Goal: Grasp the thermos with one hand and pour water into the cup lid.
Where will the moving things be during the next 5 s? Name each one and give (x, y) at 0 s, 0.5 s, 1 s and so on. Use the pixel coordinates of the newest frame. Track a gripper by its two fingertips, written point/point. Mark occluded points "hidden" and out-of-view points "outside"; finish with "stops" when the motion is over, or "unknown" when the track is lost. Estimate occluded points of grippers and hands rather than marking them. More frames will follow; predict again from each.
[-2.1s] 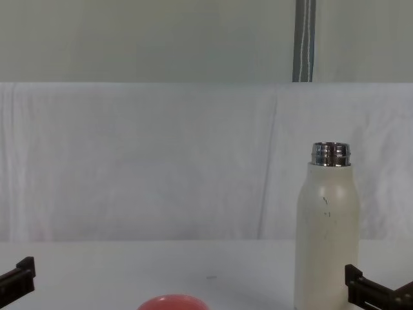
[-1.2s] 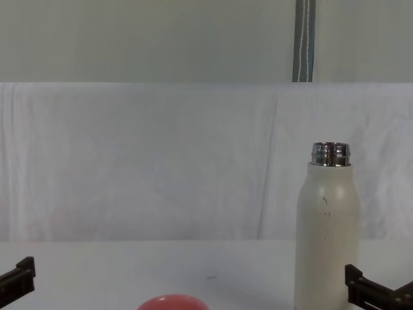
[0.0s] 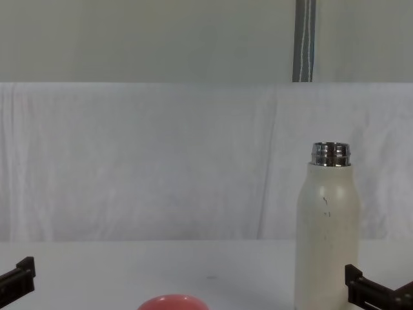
robot's right gripper: (347, 265)/outside (348, 261)/outside (349, 253)/outside (345, 250)/(410, 239) (344, 252)/(406, 243) (336, 259)/(397, 250) (317, 257)/(375, 246) (306, 261)/(361, 247) (309, 260)/(362, 247) (309, 250)/(361, 241) (306, 248)/(358, 242)

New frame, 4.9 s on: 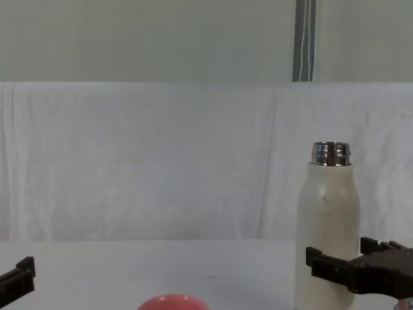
white thermos: (328, 239) (328, 239) (321, 238) (318, 235) (318, 235) (319, 235) (319, 235) (319, 234) (319, 225) (325, 211) (318, 206)
robot's right gripper: (306, 248)/(358, 241) (302, 252)/(354, 247) (295, 255)/(346, 250) (287, 254)/(337, 250) (284, 252)/(334, 248) (286, 252)/(334, 248) (286, 252)/(334, 248) (286, 252)/(334, 248) (287, 240)/(334, 236) (297, 223)/(344, 209) (293, 228)/(337, 195)

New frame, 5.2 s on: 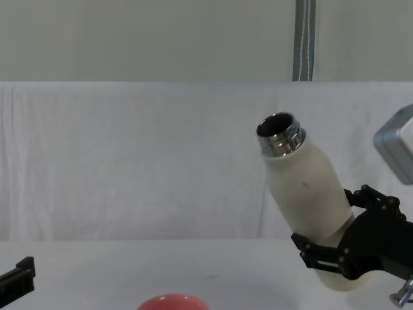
white thermos: (316, 205) (310, 216) (305, 230) (309, 237) (307, 242) (292, 244) (280, 243) (271, 241) (265, 239) (266, 236) (266, 235)
robot's right gripper: (292, 233)/(333, 193) (294, 245)/(329, 196) (289, 262)/(320, 207) (297, 268)/(325, 211) (300, 270)/(325, 212) (287, 274)/(310, 215) (273, 272)/(295, 213) (265, 270)/(284, 211) (261, 266)/(280, 207) (265, 263)/(283, 204) (265, 260)/(282, 201)

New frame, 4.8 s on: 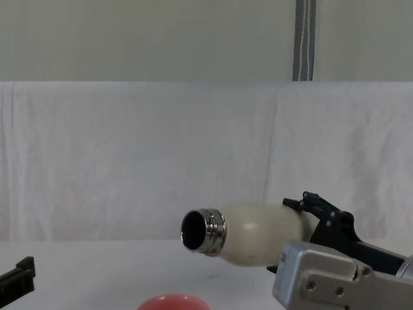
white thermos: (267, 234) (263, 236) (260, 238) (257, 235) (259, 233) (261, 232) (263, 231) (264, 230) stops
robot's right gripper: (266, 261)/(283, 202) (265, 262)/(280, 202) (263, 262)/(277, 202) (261, 258)/(274, 199) (263, 256)/(275, 197) (266, 255)/(277, 196) (269, 253)/(279, 195) (270, 252)/(280, 194) (271, 251)/(281, 193) stops

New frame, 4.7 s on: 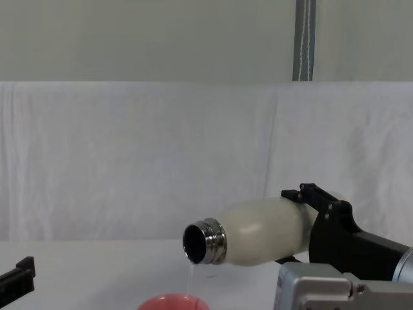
white thermos: (266, 229) (267, 229) (267, 228) (267, 227) (268, 228) (269, 229) (268, 229) (266, 232) (264, 236) (265, 234) (280, 224)
robot's right gripper: (272, 251)/(282, 193) (274, 251)/(284, 193) (274, 250)/(284, 192) (273, 249)/(283, 191) (274, 250)/(284, 192) (274, 250)/(284, 192) (273, 251)/(283, 193) (274, 252)/(284, 194) (268, 260)/(279, 200) (266, 260)/(282, 200) (265, 250)/(289, 192)

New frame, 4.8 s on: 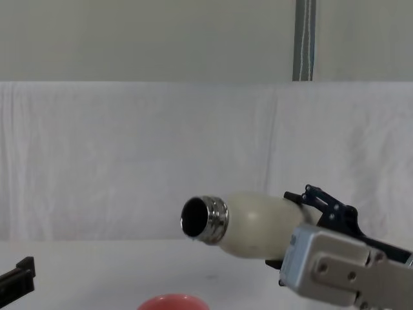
white thermos: (268, 228) (298, 219) (327, 210) (352, 201) (359, 196) (359, 193) (370, 187) (372, 203) (375, 226) (374, 238) (364, 237)
robot's right gripper: (265, 255)/(285, 196) (269, 238)/(302, 184) (300, 231)/(342, 189) (324, 224)/(372, 195) (327, 212)/(376, 198) (325, 205)/(373, 199) (335, 198)/(386, 193) (336, 214)/(388, 210) (340, 238)/(392, 233) (340, 247)/(392, 241) (330, 246)/(381, 240)

